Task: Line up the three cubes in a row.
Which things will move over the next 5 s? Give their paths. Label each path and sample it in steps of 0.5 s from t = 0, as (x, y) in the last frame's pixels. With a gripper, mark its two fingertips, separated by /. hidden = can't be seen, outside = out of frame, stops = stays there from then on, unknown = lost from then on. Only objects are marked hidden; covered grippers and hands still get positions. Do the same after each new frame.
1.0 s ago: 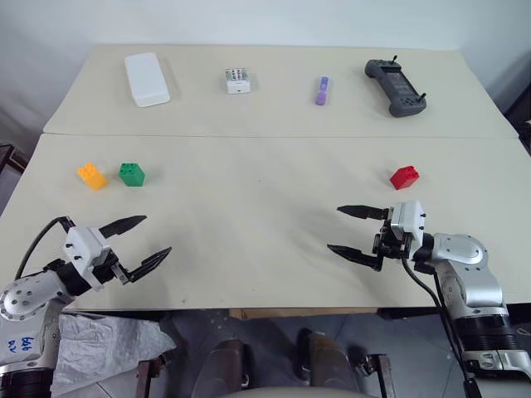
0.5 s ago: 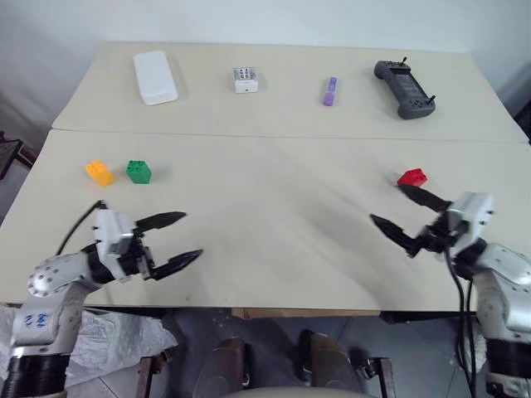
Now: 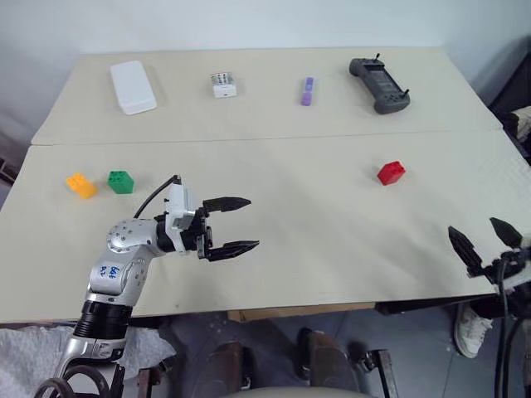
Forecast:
red cube: (391, 173) (401, 177) (395, 176) (386, 176) (315, 208) (314, 212) (319, 213) (325, 214) stops
green cube: (120, 182) (129, 177) (128, 178) (126, 178) (122, 180) (121, 181) (128, 177) (136, 173) (136, 174) (158, 175) (241, 185)
yellow cube: (81, 185) (90, 180) (88, 181) (86, 182) (82, 182) (80, 184) (89, 181) (97, 175) stops
left gripper: (251, 201)/(260, 242) (250, 211)/(259, 250) (242, 211)/(253, 250) (236, 206)/(249, 246) (210, 217)/(225, 254) (194, 217)/(213, 253) (54, 247)/(100, 250) (77, 203)/(118, 198) (101, 176)/(141, 171) (146, 172)/(165, 173) (235, 174)/(243, 193)
right gripper: (490, 217)/(449, 226) (425, 154)/(392, 165) (407, 158)/(381, 170) (388, 165)/(370, 179) (304, 201)/(306, 220) (301, 190)/(306, 223) (347, 195)/(343, 234) (358, 191)/(346, 228) (353, 196)/(340, 231) (360, 200)/(346, 236) (391, 219)/(375, 255)

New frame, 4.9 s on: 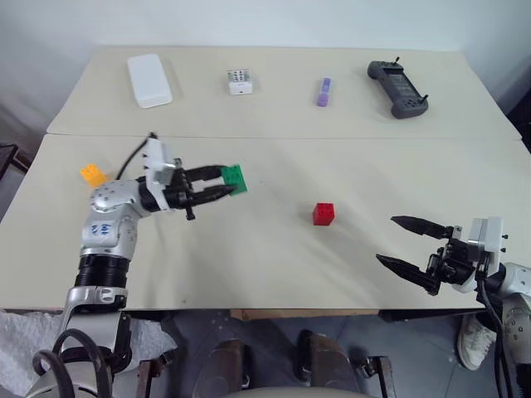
green cube: (234, 179) (268, 209) (274, 213) (270, 213) (272, 212) (272, 213) (273, 213) (273, 213) (271, 212) (268, 213) (264, 214)
yellow cube: (95, 177) (97, 175) (97, 175) (92, 177) (94, 176) (96, 176) (97, 175) (140, 177) (194, 199) (202, 205) (211, 210)
left gripper: (227, 168)/(236, 187) (265, 197)/(270, 215) (274, 196)/(276, 222) (176, 185)/(199, 211) (106, 193)/(139, 203) (98, 186)/(126, 187) (90, 180)/(112, 171) (129, 177)/(146, 182) (183, 193)/(190, 212) (177, 196)/(184, 222) (170, 199)/(178, 233)
right gripper: (391, 218)/(375, 255) (391, 221)/(374, 257) (389, 225)/(372, 261) (354, 207)/(342, 245) (332, 198)/(323, 238) (325, 200)/(317, 240) (318, 203)/(312, 242) (331, 206)/(324, 244) (347, 210)/(339, 248) (355, 214)/(346, 253) (362, 217)/(354, 258)

